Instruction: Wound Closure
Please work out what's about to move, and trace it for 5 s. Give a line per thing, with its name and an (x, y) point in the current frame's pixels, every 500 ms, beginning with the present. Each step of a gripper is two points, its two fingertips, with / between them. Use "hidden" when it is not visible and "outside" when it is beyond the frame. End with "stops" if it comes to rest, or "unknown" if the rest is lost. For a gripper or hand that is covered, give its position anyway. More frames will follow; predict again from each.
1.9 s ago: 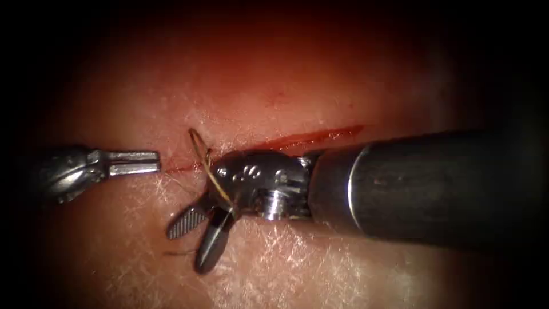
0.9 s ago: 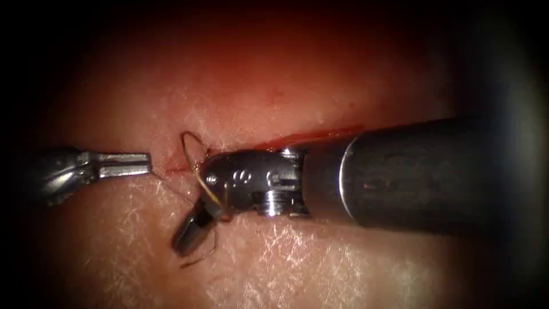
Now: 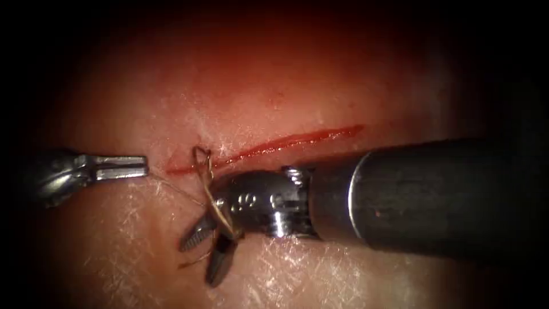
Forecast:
brown suture thread: (211, 203) (206, 182) (200, 187) (193, 193) (187, 198) (186, 205) (190, 203) (198, 211) (184, 227) (212, 176) (224, 167)
left gripper: (147, 161)/(148, 172) (142, 171)/(142, 181) outside outside outside outside outside outside outside (142, 70)/(146, 83) (153, 99)/(156, 112)
right gripper: (182, 248)/(212, 284) (185, 239)/(193, 247) (188, 195)/(196, 203) (191, 150)/(198, 159) (194, 106)/(201, 115) (191, 111)/(198, 121) (197, 97)/(202, 107) (262, 66)/(264, 100) (250, 80)/(249, 136) (173, 146)/(170, 193) (170, 146)/(164, 185)

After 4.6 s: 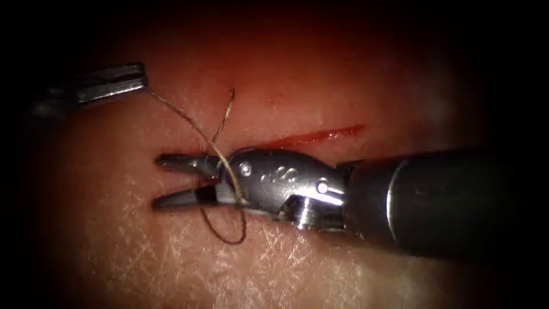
brown suture thread: (220, 163) (225, 168) (230, 173) (235, 173) (236, 163) (234, 154) (221, 143) (200, 129) (193, 112) (205, 94) (204, 94)
left gripper: (142, 70)/(146, 83) (156, 107)/(158, 119) (169, 144)/(170, 155) (184, 167)/(184, 178) (198, 160)/(198, 171) (201, 156)/(202, 168) (194, 124)/(195, 134) (183, 68)/(183, 77) (176, 35)/(176, 43) outside outside
right gripper: (157, 160)/(154, 204) (173, 143)/(166, 181) (190, 125)/(179, 157) (214, 107)/(194, 137) (249, 93)/(215, 123) (251, 82)/(212, 110) (229, 95)/(197, 116) (202, 121)/(185, 135) (190, 144)/(183, 153) (199, 158)/(192, 167) (197, 162)/(189, 171)

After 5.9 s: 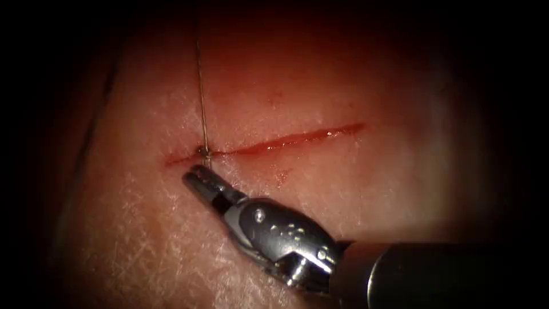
brown suture thread: (202, 94) (201, 96) (200, 97) (200, 102) (199, 111) (193, 115) (191, 117) (192, 118) (192, 118) (192, 100) (208, 67)
right gripper: (193, 168)/(185, 177) (188, 188)/(177, 208) (184, 209)/(169, 240) (188, 216)/(164, 263) (230, 148)/(191, 206) (228, 95)/(187, 142) (203, 88)/(165, 130) (188, 93)/(152, 135) (175, 94)/(141, 136) (162, 111)/(150, 129) (213, 96)/(185, 141)

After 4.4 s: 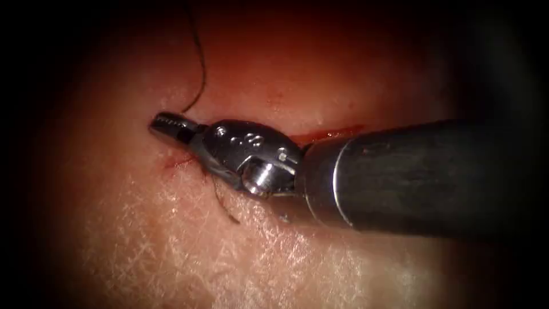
brown suture thread: (189, 108) (205, 69) (222, 63) hidden (445, 192) (445, 189) (444, 188) (442, 188) (430, 189) (404, 190) (353, 180)
short suture snippet: hidden (220, 197) (220, 197) (220, 197) (220, 197) (220, 197) (220, 197) (220, 197) (211, 186) (188, 156) (181, 145)
left gripper: outside outside outside outside (167, 142)/(170, 174) (203, 165)/(213, 229) (231, 196)/(236, 238) (237, 206)/(240, 228) (226, 193)/(227, 203) (189, 144)/(191, 156) (175, 127)/(179, 139)
right gripper: (158, 116)/(151, 127) (178, 93)/(148, 138) (354, 108)/(333, 154) (359, 133)/(336, 179) (342, 143)/(319, 193) (327, 148)/(308, 204) (324, 150)/(306, 205) (320, 152)/(303, 206) (293, 149)/(279, 204) (233, 139)/(222, 198) (185, 126)/(176, 184)

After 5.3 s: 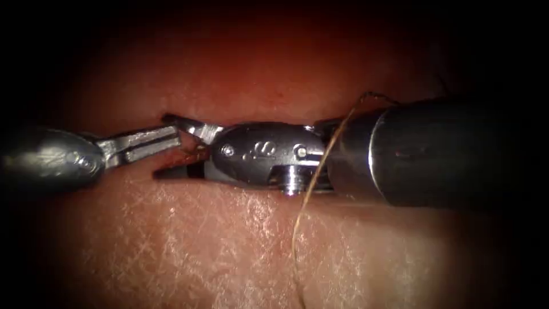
brown suture thread: (317, 173) (326, 171) (337, 170) (352, 170) (368, 169) (384, 169) stops
short suture snippet: (182, 146) (183, 142) hidden hidden hidden hidden (96, 102) (110, 136) (242, 223) (283, 247) (143, 160)
left gripper: (177, 130)/(180, 142) (179, 129)/(183, 140) (179, 130)/(183, 142) outside outside outside (100, 110)/(99, 114) (126, 147)/(123, 152) (259, 180)/(258, 242) (296, 164)/(300, 268) (154, 80)/(161, 181)
right gripper: (163, 118)/(154, 175) (145, 114)/(136, 171) (133, 126)/(128, 156) (168, 139)/(164, 168) (235, 151)/(228, 199) (297, 163)/(289, 228) (321, 167)/(312, 233) (377, 174)/(367, 238) (403, 174)/(393, 237) (409, 175)/(399, 235) (398, 178)/(387, 238)

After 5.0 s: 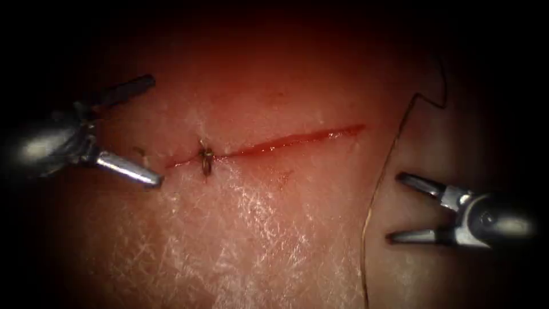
brown suture thread: (383, 170) (383, 170) (381, 167) (390, 176) (392, 179) (392, 180) (400, 182) (415, 188) (385, 180) (334, 177) (341, 193)
short suture snippet: (143, 160) (118, 90) (110, 106) (113, 99) (113, 94) (112, 89) stops
left gripper: (154, 80)/(161, 181) (133, 94)/(133, 98) (105, 68)/(116, 114) outside outside (351, 245)/(367, 308) (368, 251)/(375, 308) (389, 273)/(389, 305) (368, 146)/(368, 155) (339, 3)/(339, 9) outside
right gripper: (398, 178)/(387, 238) (372, 186)/(363, 247) (371, 190)/(359, 249) (368, 191)/(359, 251) (379, 191)/(369, 252) (393, 191)/(382, 252) (391, 193)/(380, 253) (387, 194)/(377, 254) stops

